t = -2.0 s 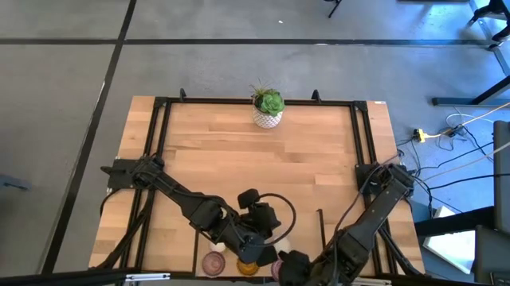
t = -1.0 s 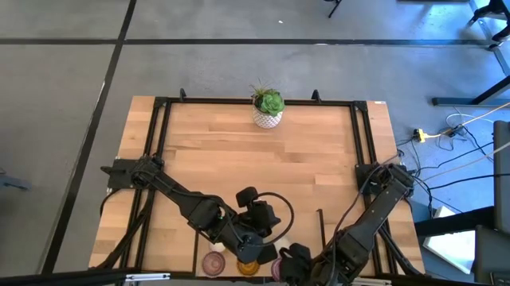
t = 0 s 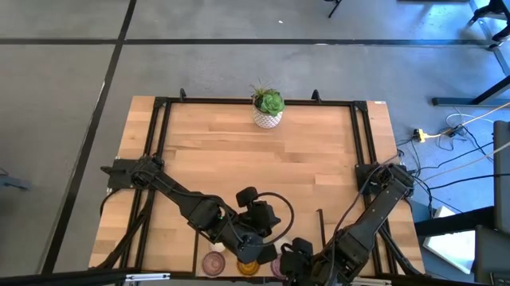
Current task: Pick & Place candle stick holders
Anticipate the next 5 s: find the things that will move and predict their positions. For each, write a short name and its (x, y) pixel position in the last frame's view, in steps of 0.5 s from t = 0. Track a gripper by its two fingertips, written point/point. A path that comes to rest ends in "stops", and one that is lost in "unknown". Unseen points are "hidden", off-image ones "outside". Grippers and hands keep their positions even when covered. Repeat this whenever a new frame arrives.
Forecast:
robot's left gripper: (279, 220)/(279, 220) (276, 232)/(276, 232) (262, 258)/(262, 258) (266, 269)/(266, 269) (266, 270)/(266, 270) (267, 267)/(267, 267) (265, 264)/(265, 264) (266, 265)/(266, 265) (266, 265)/(266, 265) (269, 264)/(269, 264) (267, 255)/(267, 255)
robot's right gripper: (284, 284)/(284, 284) (287, 283)/(287, 283) (290, 279)/(290, 279) (289, 276)/(289, 276) (288, 272)/(288, 272) (288, 265)/(288, 265) (290, 263)/(290, 263) stops

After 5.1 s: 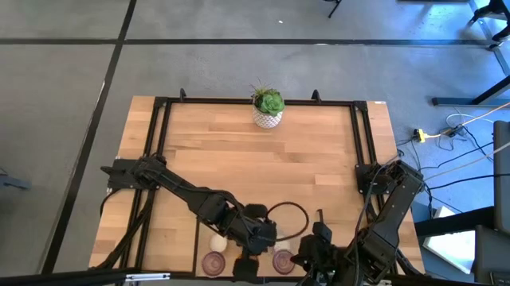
robot's left gripper: (266, 252)/(266, 252) (267, 211)/(267, 211) (268, 199)/(268, 199) (254, 159)/(254, 159) (244, 157)/(244, 157) (233, 130)/(233, 130) (235, 117)/(235, 117) (233, 132)/(233, 132) (212, 130)/(212, 130) (218, 141)/(218, 141) (205, 143)/(205, 143)
robot's right gripper: (291, 259)/(291, 259) (290, 246)/(290, 246) (284, 212)/(284, 212) (272, 184)/(272, 184) (274, 170)/(274, 170) (294, 156)/(294, 156) (314, 157)/(314, 157) stops

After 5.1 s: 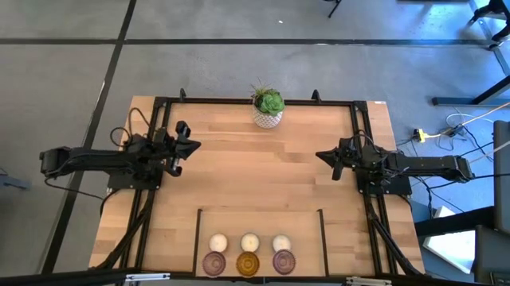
robot's left gripper: (203, 145)/(203, 145) (196, 150)/(196, 150) (191, 152)/(191, 152) (191, 148)/(191, 148) (191, 147)/(191, 147) (192, 153)/(192, 153) (195, 155)/(195, 155) (198, 152)/(198, 152) stops

